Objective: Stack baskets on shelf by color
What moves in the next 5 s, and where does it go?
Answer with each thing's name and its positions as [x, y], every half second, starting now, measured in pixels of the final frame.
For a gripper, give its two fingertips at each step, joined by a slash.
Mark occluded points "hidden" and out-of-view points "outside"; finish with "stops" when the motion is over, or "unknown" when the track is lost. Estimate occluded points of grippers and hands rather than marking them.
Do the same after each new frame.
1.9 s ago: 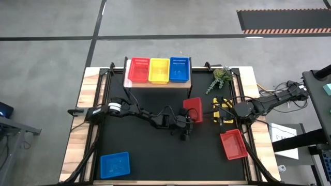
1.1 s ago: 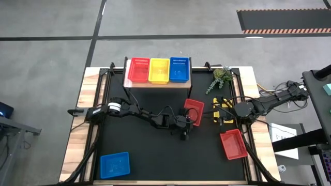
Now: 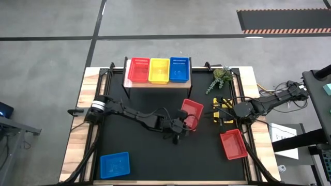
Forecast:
red plastic basket: [190, 115] [181, 114] [168, 107] [150, 88] [141, 73] [141, 71] [140, 68] stops
left gripper: [192, 129]/[191, 130] [181, 129]/[180, 131] [168, 122]/[168, 124] [155, 102]/[155, 103] [149, 85]/[149, 86] [148, 81]/[148, 82] [148, 77]/[148, 79] [147, 75]/[147, 77] stops

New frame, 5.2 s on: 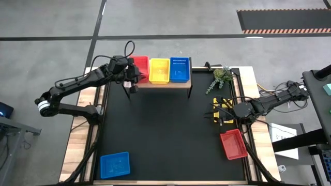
left gripper: [145, 75]/[146, 78] [145, 71]/[146, 76] [148, 82]/[148, 87] [149, 82]/[150, 87] [146, 77]/[145, 80] [141, 76]/[140, 78] [139, 77]/[139, 78] [140, 77]/[139, 79] [144, 80]/[143, 82] [149, 92]/[149, 94] [150, 106]/[150, 107]

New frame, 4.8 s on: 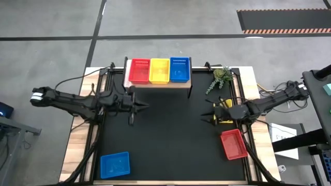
yellow plastic basket: [223, 111] [223, 111] [223, 111] [223, 111] [222, 111] [215, 111] [210, 109] [200, 100] [186, 90] [169, 79] [161, 72]
left gripper: [149, 105]/[149, 106] [150, 107]/[150, 108] [150, 107]/[150, 108] [150, 107]/[150, 108] [149, 107]/[149, 108] [145, 102]/[145, 104] [144, 103]/[144, 104] [142, 106]/[142, 107] stops
right gripper: [205, 100]/[200, 115] [209, 111]/[207, 125] [218, 115]/[217, 126] [220, 118]/[219, 124] [219, 120]/[219, 122] [213, 120]/[213, 122] [207, 119]/[207, 121] [198, 111]/[198, 113] [184, 102]/[184, 104] [167, 92]/[167, 94] [159, 84]/[159, 86]

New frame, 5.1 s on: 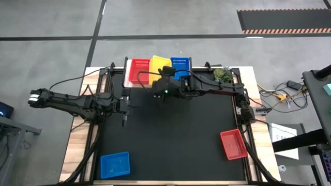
yellow plastic basket: [160, 71] [161, 67] [162, 65] [160, 67] stops
left gripper: [140, 106]/[140, 107] [140, 106]/[140, 107] [140, 106]/[140, 107] [140, 106]/[140, 107] [140, 106]/[140, 107] [140, 106]/[140, 108] [140, 106]/[140, 108] [140, 106]/[140, 108] [141, 106]/[141, 108] [143, 107]/[143, 108] [151, 114]/[151, 115]
right gripper: [158, 83]/[158, 85] [158, 78]/[158, 80] [158, 76]/[158, 78] [158, 76]/[158, 78] [158, 76]/[158, 78] [158, 76]/[158, 78] [158, 74]/[158, 80] [157, 73]/[157, 80] [159, 80]/[160, 89] [171, 97]/[171, 107] [182, 104]/[180, 110]

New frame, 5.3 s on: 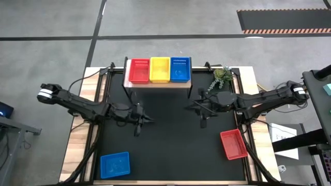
blue plastic basket: [115, 165] [115, 165] [115, 165] [115, 165] [115, 165] [115, 165] [115, 165] [117, 161] [132, 142] [146, 127] [149, 123]
left gripper: [156, 120]/[155, 121] [158, 133]/[156, 135] [148, 147]/[145, 150] [130, 163]/[125, 165] [119, 166]/[113, 167] [119, 165]/[112, 166] [117, 163]/[115, 164] [119, 159]/[118, 160] [134, 147]/[132, 148] [147, 134]/[145, 135] [149, 131]/[148, 133]
right gripper: [186, 105]/[184, 108] [186, 106]/[184, 108] [186, 106]/[185, 108] [185, 106]/[185, 108] [185, 105]/[185, 107] [185, 104]/[184, 106] [185, 104]/[184, 105] [185, 104]/[185, 105] [186, 104]/[185, 108] [182, 107]/[183, 114] [182, 109]/[183, 115]

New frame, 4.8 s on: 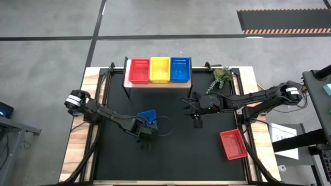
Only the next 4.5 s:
blue plastic basket: [148, 123] [150, 122] [150, 122] [150, 122] [150, 122] [150, 121] [150, 120] stops
left gripper: [148, 132]/[147, 133] [151, 131]/[149, 134] [157, 130]/[152, 141] [152, 122]/[150, 131] [144, 119]/[143, 129] stops
right gripper: [182, 107]/[183, 114] [182, 110]/[183, 117] [172, 116]/[173, 123] [157, 120]/[158, 129] [152, 128]/[154, 135] [151, 131]/[151, 133] [151, 130]/[152, 132] [152, 128]/[152, 131] stops

